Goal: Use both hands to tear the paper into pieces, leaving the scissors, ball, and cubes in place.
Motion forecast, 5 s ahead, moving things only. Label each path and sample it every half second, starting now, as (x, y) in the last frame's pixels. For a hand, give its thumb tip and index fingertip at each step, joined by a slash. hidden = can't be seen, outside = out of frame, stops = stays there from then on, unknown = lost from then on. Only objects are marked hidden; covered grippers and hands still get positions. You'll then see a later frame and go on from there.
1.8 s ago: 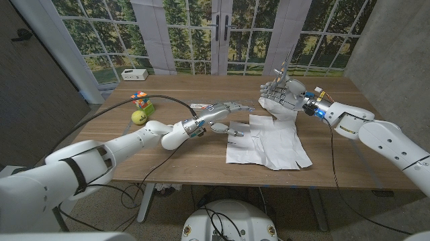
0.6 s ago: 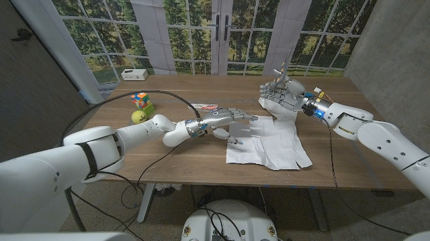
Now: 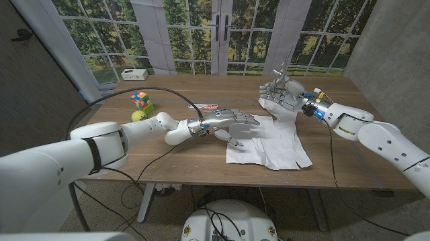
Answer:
left robot hand: (243, 145)/(260, 124) (245, 147)/(262, 126) (246, 148)/(264, 128) (247, 149)/(265, 130) (248, 151)/(267, 133) (250, 153)/(268, 136) (250, 154)/(269, 137) (252, 153)/(270, 137) (253, 153)/(272, 138) stops

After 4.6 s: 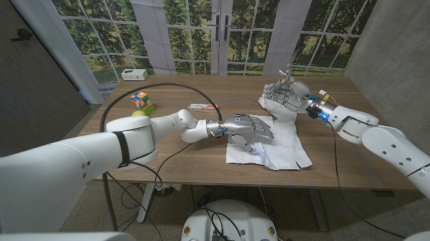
crumpled white paper sheet: (277, 143) (277, 143) (277, 143) (277, 143) (277, 143) (277, 143) (276, 143) (274, 140) (272, 138) (271, 133) (270, 127)
left robot hand: (255, 153)/(273, 138) (256, 153)/(272, 140) (257, 153)/(270, 142) (258, 152)/(268, 144) (258, 152)/(266, 147) (258, 151)/(264, 147) (259, 149)/(261, 146) (258, 146)/(261, 141) (257, 143)/(261, 137) (255, 139)/(260, 132) (254, 135)/(258, 127)

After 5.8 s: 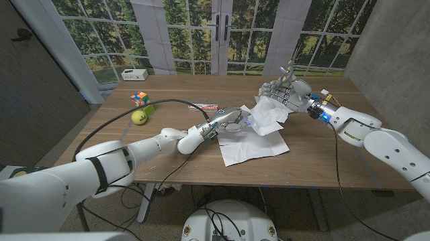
crumpled white paper sheet: (263, 115) (257, 109) (249, 100) (243, 94) (238, 87) (236, 79) (234, 73) (234, 68) (233, 64) (233, 60) (231, 60)
grey and orange scissors: (290, 68) (289, 68) (288, 68) (287, 69) (286, 70) (284, 71) (282, 74) (278, 78) (275, 82) (268, 86) (264, 88)
left robot hand: (247, 125)/(251, 115) (242, 120)/(246, 110) (238, 113)/(241, 105) (233, 107)/(236, 99) (229, 101)/(231, 92) (226, 93)/(228, 85) (225, 88)/(227, 80) (225, 84)/(227, 75) (226, 80)/(226, 71) (225, 77)/(226, 68) (225, 76)/(225, 67)
right robot hand: (281, 68)/(264, 84) (279, 68)/(263, 84) (279, 68)/(263, 84) (278, 70)/(262, 86) (277, 71)/(261, 88) (276, 73)/(260, 89) (273, 76)/(258, 92) (269, 80)/(256, 97) (265, 84)/(253, 102) (260, 88)/(249, 106) (257, 92)/(247, 110)

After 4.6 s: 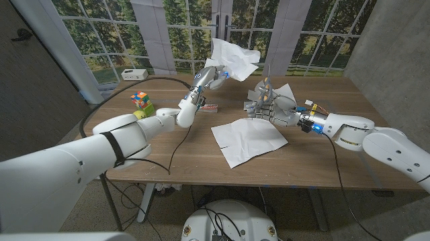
crumpled white paper sheet: (232, 60) (231, 60) (230, 60) (231, 60) (232, 60) (232, 60) (237, 60) (241, 62) stops
grey and orange scissors: (267, 86) (263, 89) (261, 94) (259, 97) (257, 100) (255, 102) stops
left robot hand: (225, 76)/(226, 68) (225, 76)/(225, 67) (224, 76)/(224, 67) (225, 75)/(225, 67) (226, 75)/(226, 66) (227, 74)/(228, 66) (230, 75)/(231, 67) (233, 77)/(234, 68) stops
right robot hand: (259, 88)/(248, 106) (257, 92)/(247, 110) (253, 97)/(244, 115) (251, 99)/(243, 118) (249, 101)/(241, 121) (248, 103)/(241, 123) (247, 106)/(240, 125) stops

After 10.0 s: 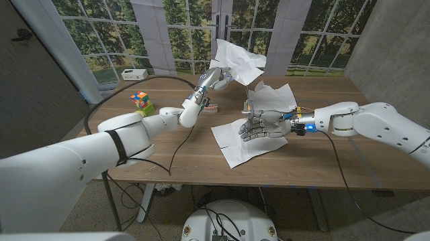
crumpled white paper sheet: (238, 62) (237, 63) (239, 65) (241, 67) (243, 70) (242, 70) (242, 70) (242, 71) (243, 72) (242, 73) (242, 77)
left robot hand: (231, 77)/(231, 68) (230, 78)/(230, 70) (232, 81)/(232, 72) (233, 83)/(234, 74) (234, 86)/(236, 76) stops

